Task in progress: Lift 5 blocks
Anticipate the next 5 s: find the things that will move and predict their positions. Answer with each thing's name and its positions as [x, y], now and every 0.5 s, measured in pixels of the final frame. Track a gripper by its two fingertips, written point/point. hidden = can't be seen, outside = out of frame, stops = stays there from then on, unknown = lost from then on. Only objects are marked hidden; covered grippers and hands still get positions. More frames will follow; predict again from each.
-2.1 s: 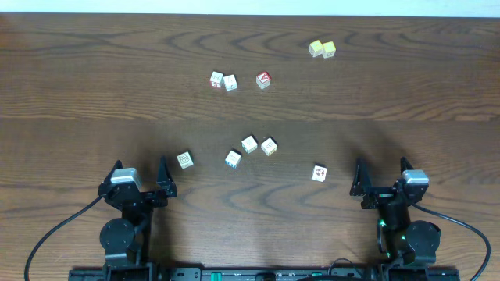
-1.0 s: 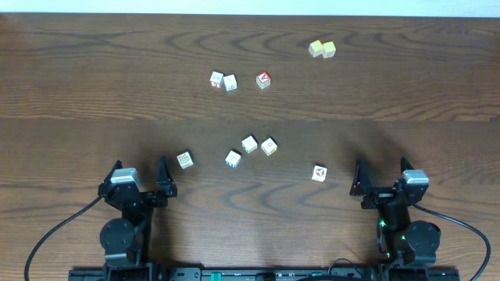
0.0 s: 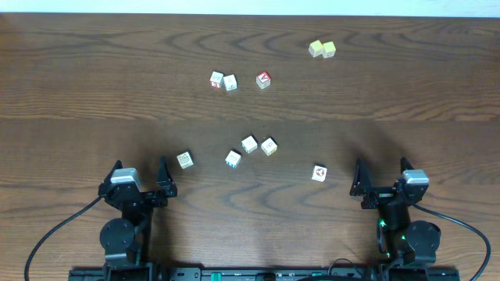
robot's left gripper: [122, 163]/[162, 158] [122, 163]/[162, 158] [150, 161]/[180, 160] [171, 165]/[192, 165] [161, 157]/[194, 157] [155, 145]/[190, 139] [156, 147]/[191, 141] [128, 169]/[163, 148] [126, 172]/[161, 150] stops
robot's right gripper: [359, 159]/[400, 158] [359, 159]/[400, 158] [359, 159]/[400, 158] [349, 161]/[378, 159] [347, 167]/[373, 151] [338, 146]/[371, 147] [297, 151]/[322, 151] [260, 145]/[287, 138] [264, 141]/[294, 133] [261, 153]/[283, 138] [266, 149]/[275, 143]

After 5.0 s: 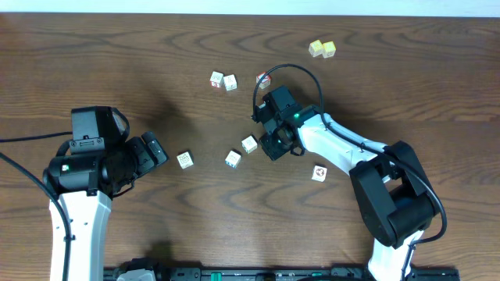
robot's right gripper: [266, 149]/[275, 143] [275, 154]/[286, 153] [281, 152]/[291, 153] [279, 151]/[294, 151] [295, 143]/[322, 143] [299, 184]/[334, 185] [314, 174]/[332, 176] [314, 163]/[322, 165] [304, 143]/[312, 144] [303, 145]/[311, 146] [301, 148]/[309, 149]

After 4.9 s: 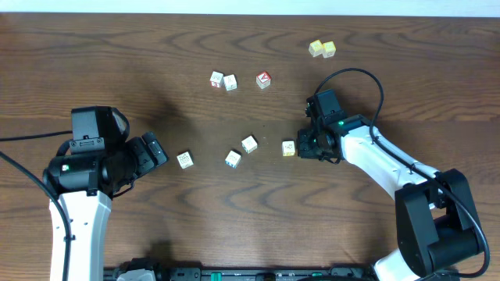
robot's left gripper: [125, 172]/[160, 150] [125, 172]/[160, 150] [125, 172]/[160, 150] [125, 172]/[160, 151] [125, 172]/[160, 151] [125, 172]/[160, 151] [125, 172]/[160, 151] [125, 172]/[160, 151] [125, 172]/[160, 151] [143, 167]/[174, 151] [127, 176]/[160, 154]
robot's right gripper: [301, 148]/[309, 149] [296, 147]/[313, 148] [299, 151]/[312, 151] [299, 150]/[311, 148] [300, 151]/[308, 150] [300, 150]/[308, 149] [299, 149]/[308, 149] [298, 148]/[307, 149] [293, 148]/[313, 149] [282, 121]/[304, 118] [240, 140]/[261, 132]

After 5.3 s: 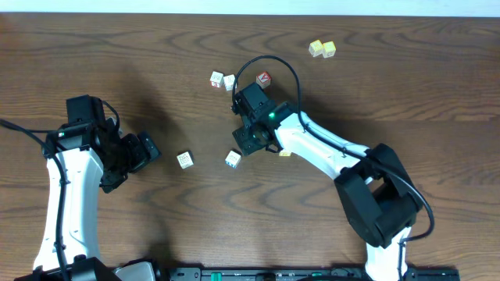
robot's right gripper: [241, 144]/[258, 136] [248, 147]/[255, 144] [257, 149]/[265, 148] [263, 147]/[272, 148] [264, 146]/[273, 147] [263, 146]/[276, 146] [262, 146]/[278, 145] [235, 139]/[251, 130] [225, 168]/[236, 154] [228, 166]/[236, 156] [235, 157]/[243, 152]

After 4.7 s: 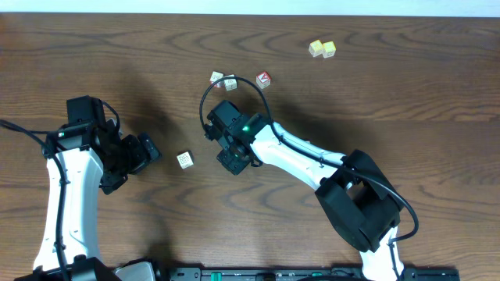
robot's left gripper: [125, 179]/[157, 155] [125, 179]/[157, 155] [125, 179]/[157, 155] [125, 179]/[157, 155] [125, 179]/[157, 155] [125, 179]/[157, 155] [105, 189]/[131, 157] [92, 201]/[113, 165] stops
robot's right gripper: [231, 162]/[237, 156] [242, 153]/[251, 150] [253, 146]/[263, 146] [250, 153]/[261, 153] [248, 153]/[264, 153] [238, 139]/[257, 137] [190, 149]/[210, 141] [176, 165]/[195, 154] [183, 162]/[195, 155] [202, 153]/[213, 149] [198, 148]/[213, 138]

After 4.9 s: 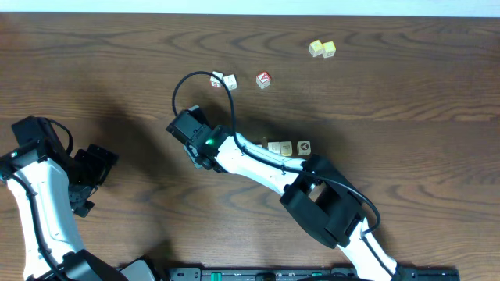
robot's left gripper: [93, 202]/[114, 166] [93, 202]/[114, 166] [93, 202]/[114, 166] [93, 202]/[114, 166] [93, 202]/[114, 166] [93, 202]/[114, 166] [93, 202]/[114, 166] [93, 202]/[114, 166] [94, 202]/[115, 165] [140, 163]/[153, 152] [205, 154]/[206, 154]
robot's right gripper: [198, 148]/[214, 139] [202, 148]/[211, 142] [226, 149]/[235, 147] [234, 148]/[244, 148] [236, 153]/[246, 154] [230, 157]/[246, 157] [229, 158]/[249, 158] [222, 152]/[248, 152] [221, 150]/[250, 149] [276, 99]/[304, 100] [345, 114]/[345, 114]

